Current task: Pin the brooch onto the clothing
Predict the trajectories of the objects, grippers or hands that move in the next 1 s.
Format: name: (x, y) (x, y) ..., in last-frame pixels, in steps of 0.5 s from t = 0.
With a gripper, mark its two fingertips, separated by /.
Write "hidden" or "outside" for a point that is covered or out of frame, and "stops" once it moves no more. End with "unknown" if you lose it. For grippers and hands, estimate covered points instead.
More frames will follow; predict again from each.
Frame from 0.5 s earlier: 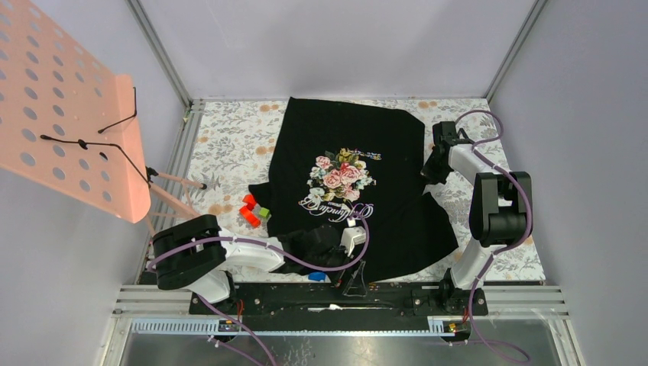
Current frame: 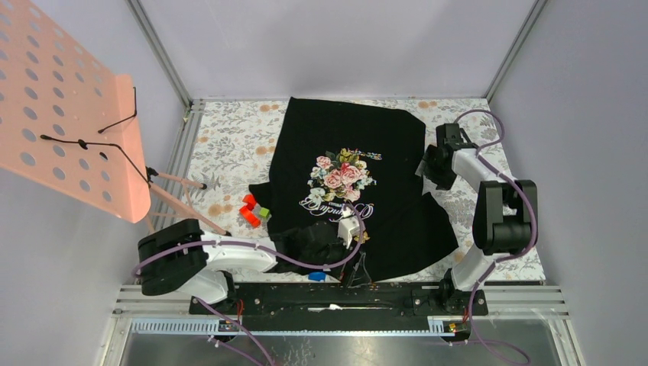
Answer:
robot's left gripper: (355, 261)/(370, 280) (315, 199)/(339, 205) (249, 169)/(278, 167)
robot's right gripper: (420, 179)/(436, 187) (425, 177)/(446, 184) (438, 174)/(461, 179)

